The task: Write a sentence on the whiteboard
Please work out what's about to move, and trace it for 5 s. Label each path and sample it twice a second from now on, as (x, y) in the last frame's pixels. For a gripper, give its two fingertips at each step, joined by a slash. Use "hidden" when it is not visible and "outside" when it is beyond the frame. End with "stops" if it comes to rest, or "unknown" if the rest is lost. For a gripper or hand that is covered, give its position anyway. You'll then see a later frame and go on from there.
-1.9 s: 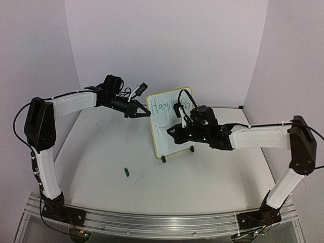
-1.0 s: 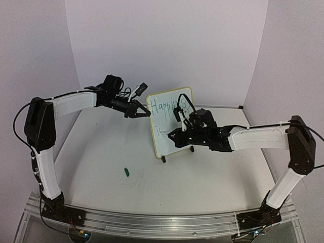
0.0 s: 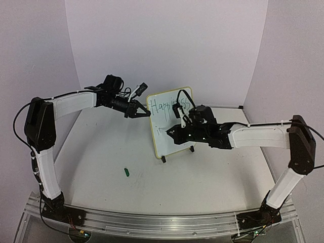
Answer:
white marker: (165, 131) (166, 130) (168, 131) (170, 135) (174, 130) (173, 130) (175, 128) (175, 128) (174, 128) (174, 128) (176, 132)
right gripper: (167, 131)/(166, 133) (168, 130)/(167, 132) (169, 130)/(169, 132) (172, 135)/(171, 137) (175, 130)/(175, 132) (175, 129)/(174, 131) (176, 128)/(176, 130) (176, 128)/(176, 130) (176, 128)/(175, 130) (175, 128)/(175, 130) (177, 132)/(177, 134)

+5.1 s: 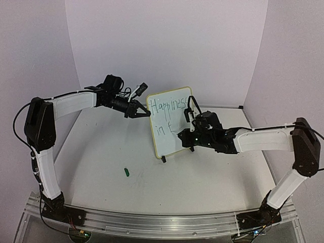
white marker: (177, 134) (178, 124) (177, 123) (179, 132) (178, 132) (176, 125) (178, 127) (178, 129) (177, 129) (178, 128) (180, 131)
right gripper: (178, 134)/(177, 136) (179, 124)/(179, 126) (178, 123)/(178, 125) (180, 131)/(179, 133) (179, 132)/(179, 134) (177, 125)/(177, 127) (179, 127)/(178, 129) (179, 129)/(179, 131) (178, 129)/(178, 131) (179, 128)/(179, 130) (181, 130)/(180, 132)

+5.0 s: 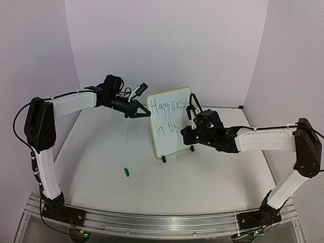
white marker: (180, 131) (180, 129) (180, 128) (181, 129) (182, 128) (181, 127) (181, 128) (181, 131) (182, 131) (185, 130) (194, 127)
right gripper: (181, 130)/(180, 132) (181, 129)/(180, 131) (181, 128)/(181, 130) (182, 128)/(181, 130) (183, 128)/(182, 130) (182, 127)/(182, 129) (181, 128)/(181, 130) (182, 130)/(182, 132) (183, 131)/(183, 133) (186, 130)/(186, 132) (196, 126)/(195, 128)

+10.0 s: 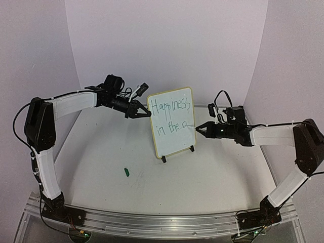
white marker: (194, 128) (196, 123) (195, 125) (196, 128) (196, 129) (196, 125) (195, 123) (195, 124) (196, 123) (197, 122) (197, 125)
right gripper: (196, 128)/(196, 130) (198, 123)/(197, 125) (197, 124)/(196, 127) (197, 127)/(197, 129) (197, 128)/(197, 130) (197, 124)/(197, 126) (197, 123)/(196, 125) (196, 123)/(196, 126) (198, 123)/(197, 125) (198, 121)/(198, 123) (198, 124)/(198, 126)

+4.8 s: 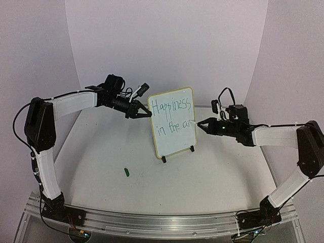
white marker: (196, 124) (197, 126) (198, 129) (198, 127) (198, 123) (199, 122) (203, 121) (206, 122) (200, 132) stops
right gripper: (197, 123)/(197, 125) (198, 126)/(198, 128) (199, 129)/(198, 131) (199, 126)/(199, 128) (199, 123)/(199, 125) (200, 122)/(200, 124) (204, 121)/(203, 123) (207, 122)/(206, 124) (201, 131)/(201, 133) stops

